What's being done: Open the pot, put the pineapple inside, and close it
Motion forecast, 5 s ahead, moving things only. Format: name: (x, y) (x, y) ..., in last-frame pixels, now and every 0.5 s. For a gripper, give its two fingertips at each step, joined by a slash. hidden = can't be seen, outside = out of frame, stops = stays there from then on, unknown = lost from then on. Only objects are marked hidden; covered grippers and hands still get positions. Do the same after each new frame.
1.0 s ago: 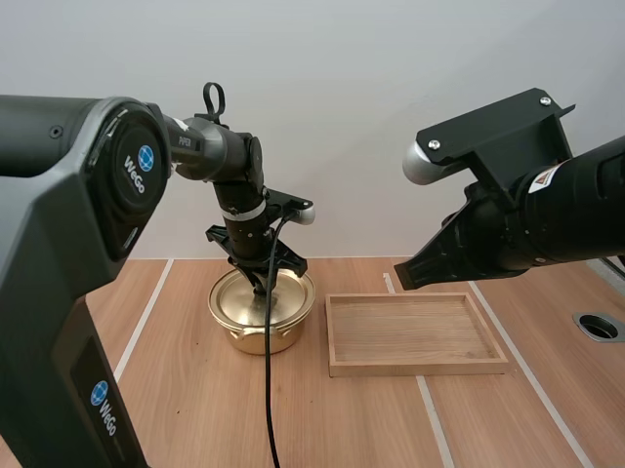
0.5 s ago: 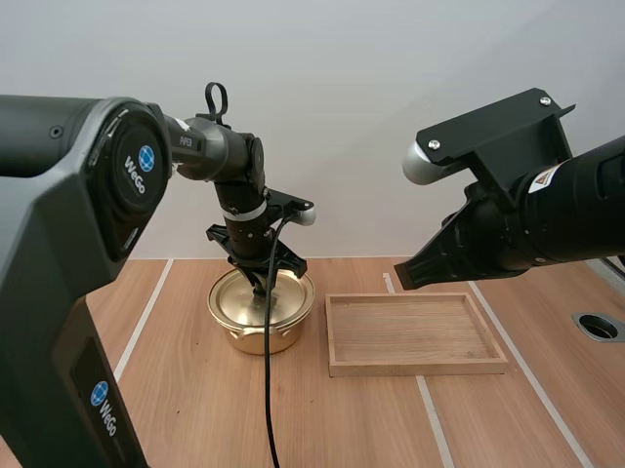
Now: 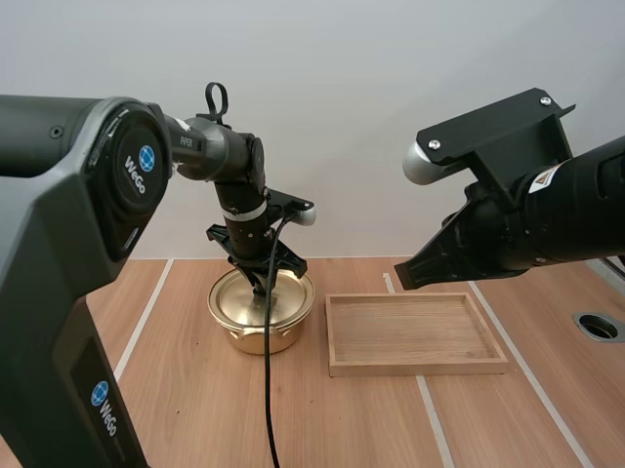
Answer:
robot's left gripper: (256, 280)/(269, 285) (241, 276)/(277, 293) (239, 223)/(277, 241) (211, 146)/(262, 161) (180, 88)/(186, 89) (114, 2)/(115, 2) outside outside (115, 128)/(116, 128) (164, 210)/(164, 210) (192, 281)/(192, 281)
robot's right gripper: (437, 246)/(437, 246) (437, 246)/(437, 246) (437, 246)/(437, 246) (437, 246)/(437, 246) (437, 246)/(437, 246) (437, 246)/(437, 246) (439, 245)/(439, 245) (392, 236)/(392, 236) (418, 227)/(418, 227) (476, 211)/(476, 211) (465, 290)/(465, 290)

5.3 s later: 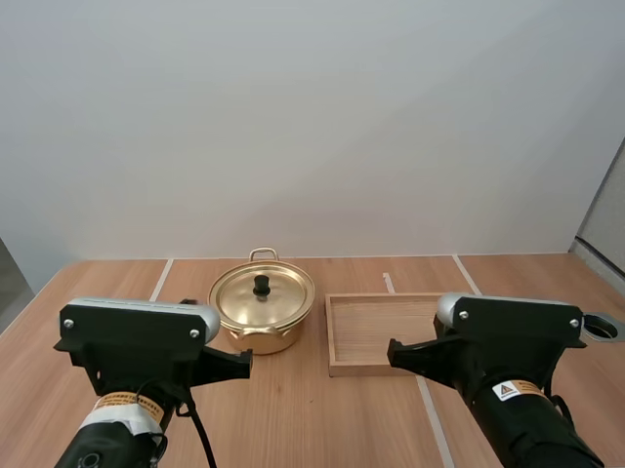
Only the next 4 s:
robot's left gripper: (192, 308)/(192, 308) (192, 330)/(192, 330) (192, 327)/(192, 327) (192, 327)/(192, 327) (192, 327)/(192, 327) (192, 325)/(192, 325) (184, 326)/(184, 326) (181, 326)/(181, 326) (182, 331)/(182, 331)
robot's right gripper: (442, 318)/(442, 318) (428, 345)/(428, 345) (423, 349)/(423, 349) (440, 352)/(440, 352) (429, 348)/(429, 348) stops

